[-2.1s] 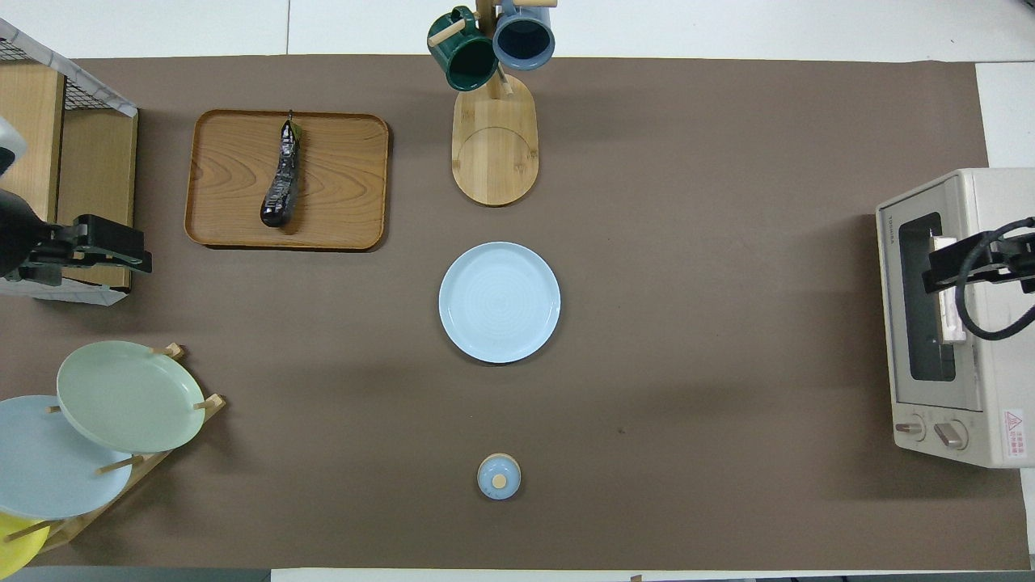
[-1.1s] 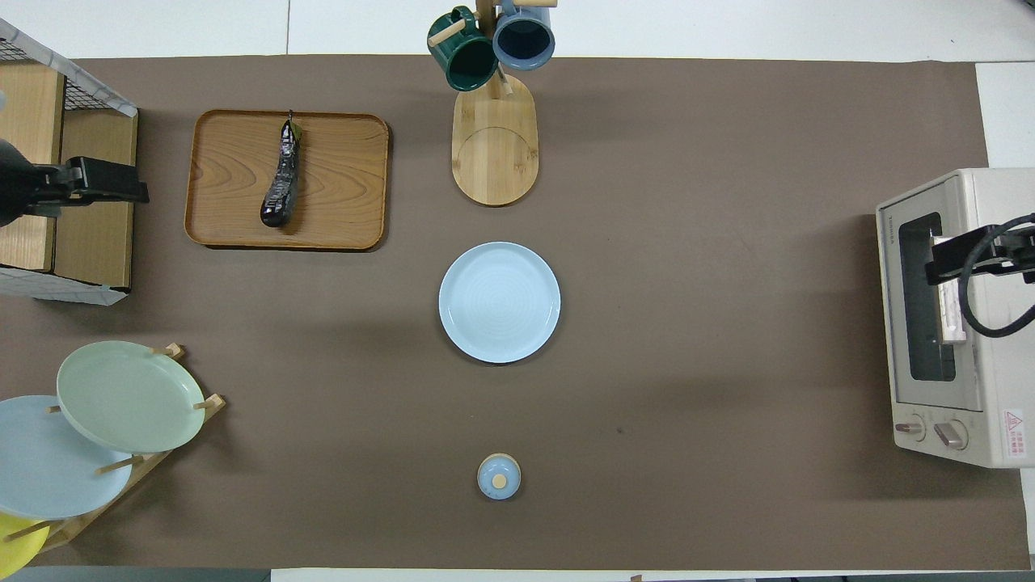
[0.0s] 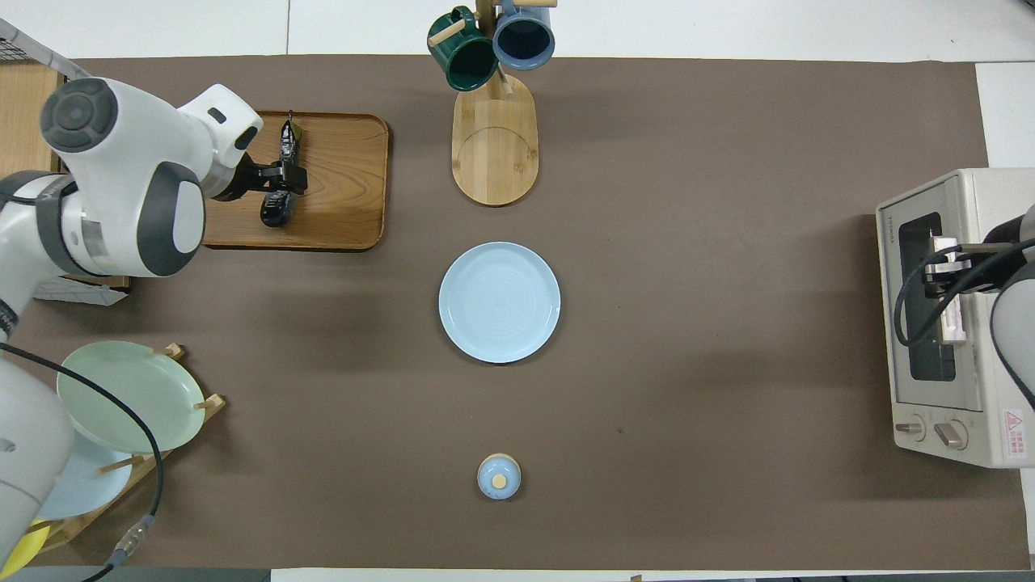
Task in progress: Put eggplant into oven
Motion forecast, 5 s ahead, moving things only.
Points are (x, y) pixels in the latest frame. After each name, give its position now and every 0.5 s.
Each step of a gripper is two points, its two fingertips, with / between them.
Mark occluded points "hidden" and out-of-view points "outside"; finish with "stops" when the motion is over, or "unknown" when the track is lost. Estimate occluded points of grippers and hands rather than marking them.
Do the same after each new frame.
dark purple eggplant: (283, 175) (283, 175) (282, 174) (280, 169) (299, 172) (416, 240) (482, 288) (491, 297) stops
toaster oven door: (930, 296) (930, 296) (930, 296) (926, 296) (903, 297) (855, 301) (836, 304) stops
robot's left gripper: (294, 183)/(237, 188) (306, 193)/(250, 194) (307, 198)/(253, 198) (289, 191)/(264, 191) (306, 191)/(277, 194) (438, 260)/(409, 262) (497, 310)/(471, 311) (506, 314)/(480, 314) (468, 274)/(407, 282) (290, 227)/(222, 235) (192, 236)/(117, 243)
robot's right gripper: (931, 289)/(930, 289) (944, 290)/(943, 291) (948, 295)/(947, 295) (945, 296)/(944, 297) (899, 297)/(899, 297) (804, 301)/(804, 301) (766, 303)/(766, 303) (730, 301)/(729, 301) (729, 302)/(715, 302) (552, 307)/(526, 304) (445, 303)/(418, 300)

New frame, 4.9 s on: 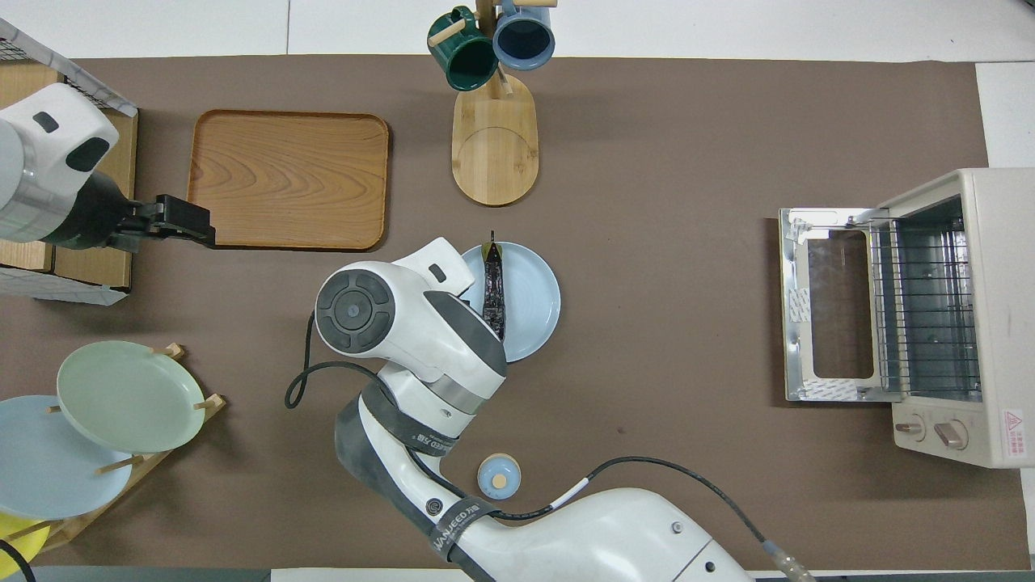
dark purple eggplant: (492, 301) (492, 301) (492, 301) (549, 305) (660, 298) hidden hidden hidden hidden hidden hidden
light blue plate: (500, 302) (500, 302) (500, 302) (557, 309) (671, 305) (828, 301) hidden hidden hidden hidden hidden
robot's left gripper: (203, 234)/(130, 241) (162, 257)/(79, 263) (164, 279)/(80, 283) (153, 257)/(67, 262) stops
robot's right gripper: (441, 304)/(416, 301) (450, 305)/(418, 303) (452, 312)/(430, 311) (481, 316)/(480, 316) (602, 295)/(601, 295) (758, 287)/(756, 287) (836, 285)/(834, 285) (858, 297)/(856, 297) (880, 302)/(878, 302) (873, 305)/(866, 306) (858, 294)/(848, 295)

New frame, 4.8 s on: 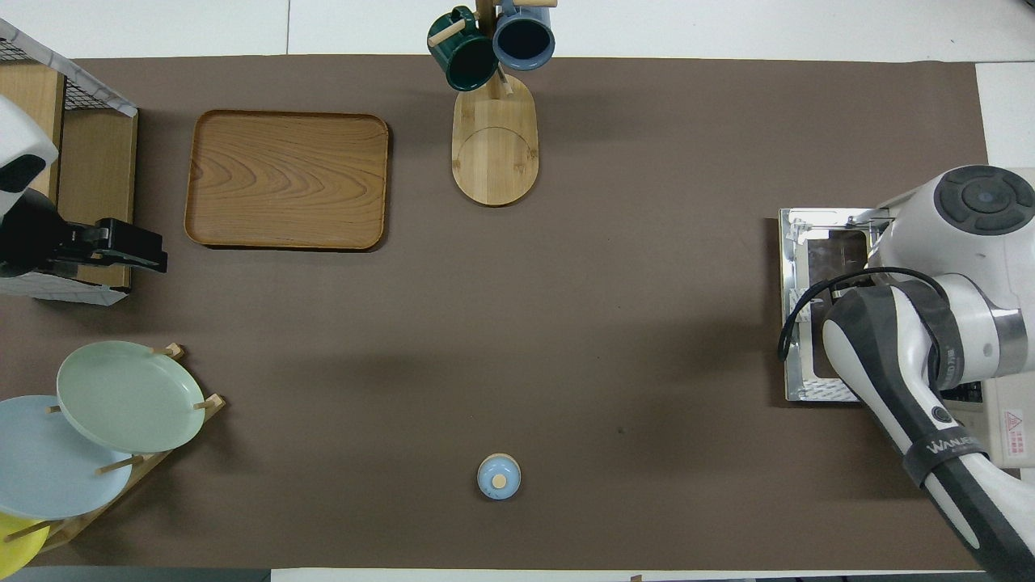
light blue plate: hidden hidden (927, 304) (927, 304) (927, 304) (927, 304) (934, 303) hidden (975, 301) stops
toaster oven door: (838, 304) (838, 304) (838, 304) (838, 304) (838, 304) (838, 304) (844, 303) (888, 298) (930, 296) stops
robot's right gripper: (872, 305)/(862, 306) (800, 278)/(799, 278) (765, 291)/(765, 291) (763, 300)/(762, 300) (766, 303)/(765, 303) (775, 300)/(775, 300) (792, 295)/(792, 295) (875, 286)/(875, 286) (958, 278)/(957, 278) (994, 271)/(992, 272) (997, 276)/(964, 281)

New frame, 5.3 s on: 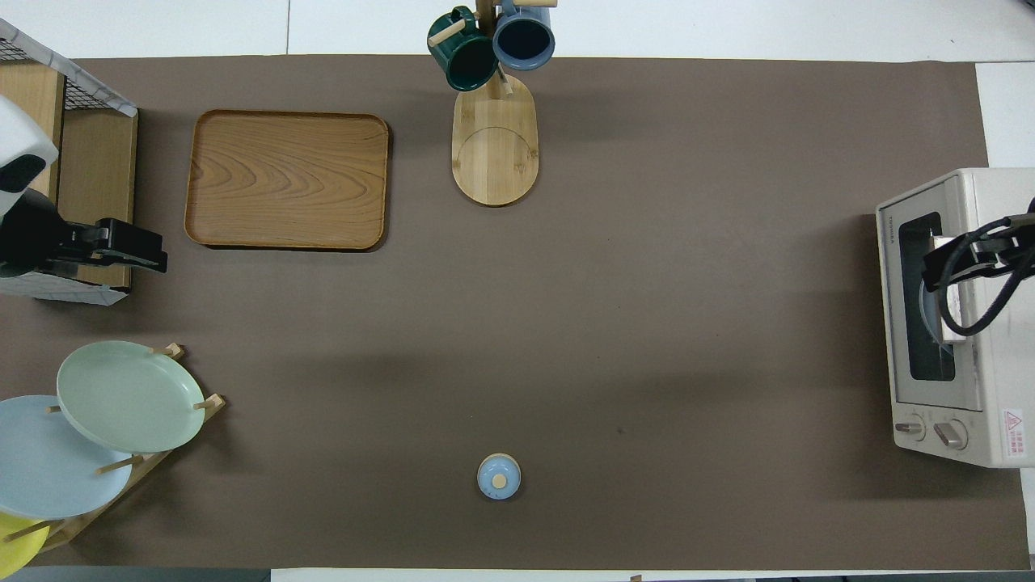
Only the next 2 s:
robot's right gripper: (1014, 270)/(935, 281) outside/(941, 280) (1031, 274)/(937, 278) outside/(956, 278) outside/(967, 277)

